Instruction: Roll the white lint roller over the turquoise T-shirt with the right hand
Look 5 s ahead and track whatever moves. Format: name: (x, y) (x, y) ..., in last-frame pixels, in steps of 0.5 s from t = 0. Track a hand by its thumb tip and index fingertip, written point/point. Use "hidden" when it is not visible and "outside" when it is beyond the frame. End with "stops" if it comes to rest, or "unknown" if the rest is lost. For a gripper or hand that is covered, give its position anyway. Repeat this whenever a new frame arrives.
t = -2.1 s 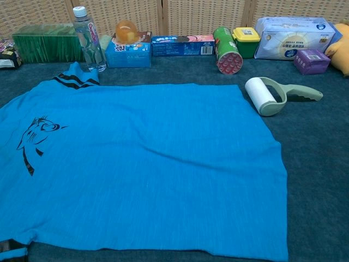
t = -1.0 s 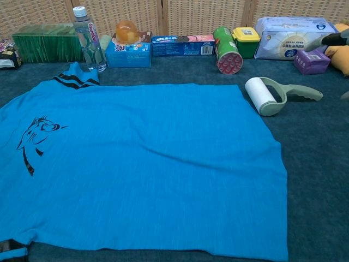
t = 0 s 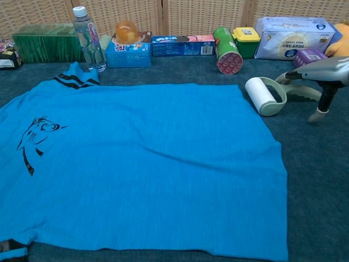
white lint roller with green handle: (276, 95) (277, 98) (279, 99) (282, 97) (284, 97) (287, 94) (281, 93) (278, 92) (277, 90) (278, 88) (284, 68)
right robot hand: (310, 120)/(276, 81) (304, 121)/(281, 86) (300, 118)/(283, 88) (299, 108)/(286, 86) (300, 102)/(287, 84) (297, 97)/(284, 83) (294, 93)/(280, 86) (290, 94)/(282, 87) (296, 103)/(285, 83) (294, 92)/(287, 82) (300, 72)/(299, 62)

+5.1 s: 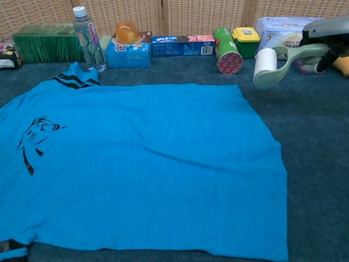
white lint roller with green handle: (285, 63) (283, 67) (261, 87) (247, 93) (247, 96) (237, 99) (225, 100) (215, 100) (211, 96) (219, 95) (233, 97)
right robot hand: (302, 67)/(302, 57) (301, 69)/(297, 61) (273, 84)/(265, 75) (259, 89)/(251, 81) (261, 92)/(252, 84) (251, 91)/(242, 84) (240, 89)/(230, 82) (227, 86)/(218, 81) (221, 84)/(212, 79) (229, 89)/(220, 81) (242, 95)/(233, 86)

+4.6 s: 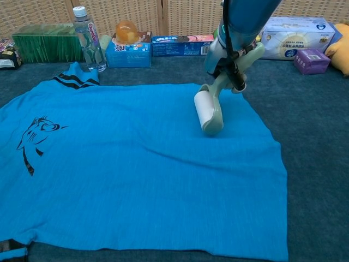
white lint roller with green handle: (221, 94) (236, 98) (210, 105) (187, 112) (173, 116) (200, 112) (253, 97) (243, 100) (205, 109) (181, 119) (190, 117)
right robot hand: (231, 91)/(222, 81) (245, 96)/(236, 87) (217, 103)/(212, 94) (194, 109)/(188, 99) (181, 114)/(174, 104) (208, 110)/(201, 100) (260, 95)/(252, 86) (250, 97)/(242, 88) (213, 106)/(205, 97) (191, 116)/(183, 105) (200, 114)/(192, 104)

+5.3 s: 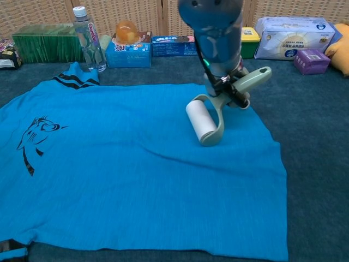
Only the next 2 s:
white lint roller with green handle: (221, 107) (267, 90) (282, 66) (283, 79) (284, 90)
right robot hand: (230, 104)/(222, 95) (274, 88)/(266, 79) (288, 67)/(280, 59) (312, 63)/(290, 64) (330, 60)/(297, 68)

